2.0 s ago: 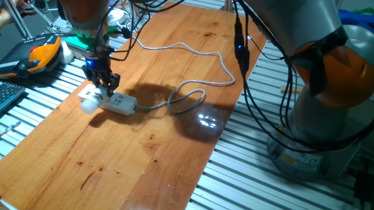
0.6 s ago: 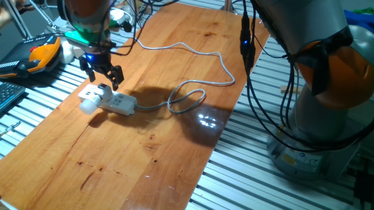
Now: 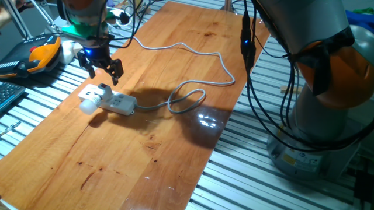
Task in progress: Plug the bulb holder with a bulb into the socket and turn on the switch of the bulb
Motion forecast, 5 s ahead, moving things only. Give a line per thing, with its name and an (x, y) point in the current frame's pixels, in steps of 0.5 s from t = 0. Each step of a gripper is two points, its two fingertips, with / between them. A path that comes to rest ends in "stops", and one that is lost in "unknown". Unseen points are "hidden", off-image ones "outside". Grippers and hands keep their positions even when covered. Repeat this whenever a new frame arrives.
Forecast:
gripper: (93, 77)/(114, 84) (98, 77)/(115, 80) (104, 78)/(111, 80) (109, 81)/(109, 81) (109, 84)/(109, 84) (111, 89)/(111, 89) (111, 90)/(111, 90) (112, 91)/(112, 91) stops

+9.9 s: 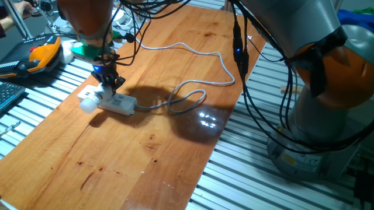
gripper: (113, 95)/(113, 95) (112, 91)/(112, 91) (109, 82)/(109, 82) (103, 77)/(103, 77) (102, 82)/(102, 82) (104, 85)/(104, 85) (104, 86)/(104, 86) (104, 87)/(104, 87) stops

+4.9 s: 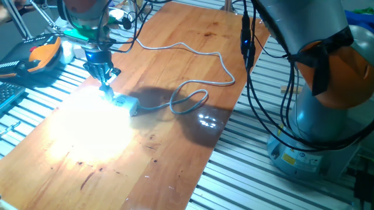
gripper: (106, 88)/(106, 88) (106, 89)/(106, 89) (104, 84)/(104, 84) (104, 77)/(104, 77) (105, 67)/(105, 67) (107, 66)/(107, 66) stops

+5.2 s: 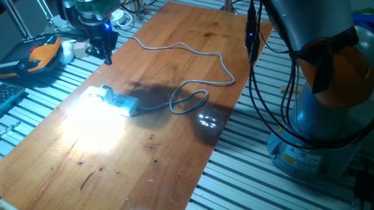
gripper: (108, 63)/(108, 63) (108, 63)/(108, 63) (108, 64)/(108, 64) (108, 64)/(108, 64) (108, 64)/(108, 64) (108, 64)/(108, 64) (107, 64)/(107, 64) (108, 64)/(108, 64) (118, 70)/(118, 70) (132, 75)/(132, 75) (138, 80)/(138, 80)

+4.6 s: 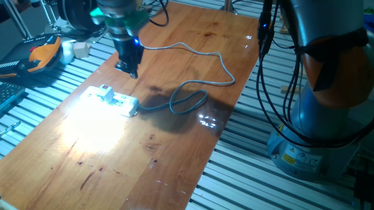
gripper: (134, 77)/(134, 77) (139, 81)/(139, 81) (140, 81)/(140, 81) (139, 81)/(139, 81) (141, 78)/(141, 78) (140, 71)/(140, 71) (139, 65)/(139, 65) (139, 65)/(139, 65) (139, 65)/(139, 65) (139, 56)/(139, 56) (139, 54)/(139, 54)

